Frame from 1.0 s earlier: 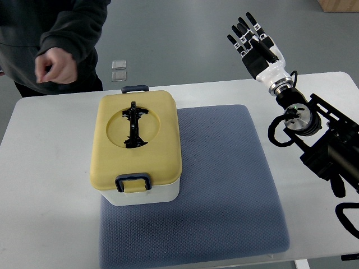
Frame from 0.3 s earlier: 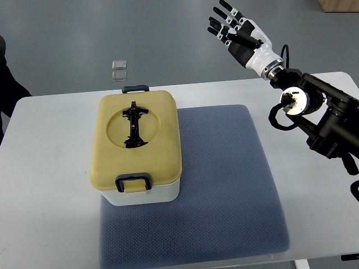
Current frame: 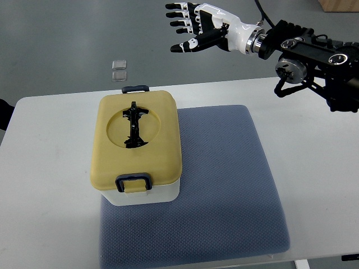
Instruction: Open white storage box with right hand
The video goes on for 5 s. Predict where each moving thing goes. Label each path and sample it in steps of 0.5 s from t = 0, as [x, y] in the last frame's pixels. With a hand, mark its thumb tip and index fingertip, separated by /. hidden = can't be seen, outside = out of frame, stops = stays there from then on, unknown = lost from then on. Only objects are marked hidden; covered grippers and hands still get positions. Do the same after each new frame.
yellow box lid with black handle: [136, 139] [136, 139] [136, 139] [136, 139] [136, 140] [131, 136] [127, 122] [177, 87] [234, 91] [262, 115] [246, 137]
white and black robot hand: [171, 49]/[166, 6] [161, 100]/[116, 64] [155, 110]/[112, 75] [139, 116]/[91, 80] [132, 124]/[81, 91] [118, 121]/[86, 94] [130, 96]/[108, 90] [178, 61]/[157, 54] [237, 68]/[219, 60] [267, 96]/[254, 87] [248, 122]/[235, 113]

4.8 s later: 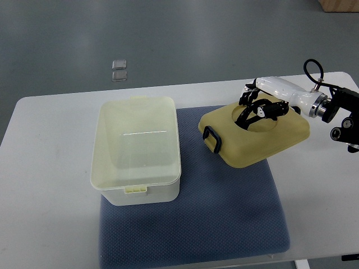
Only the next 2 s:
yellow box lid with black handle: [254, 129] [236, 148] [239, 151] stops
white and black robot hand: [254, 113]/[240, 104] [240, 134]/[227, 126] [240, 148]/[223, 116] [262, 140]/[242, 99] [253, 50]/[258, 19]

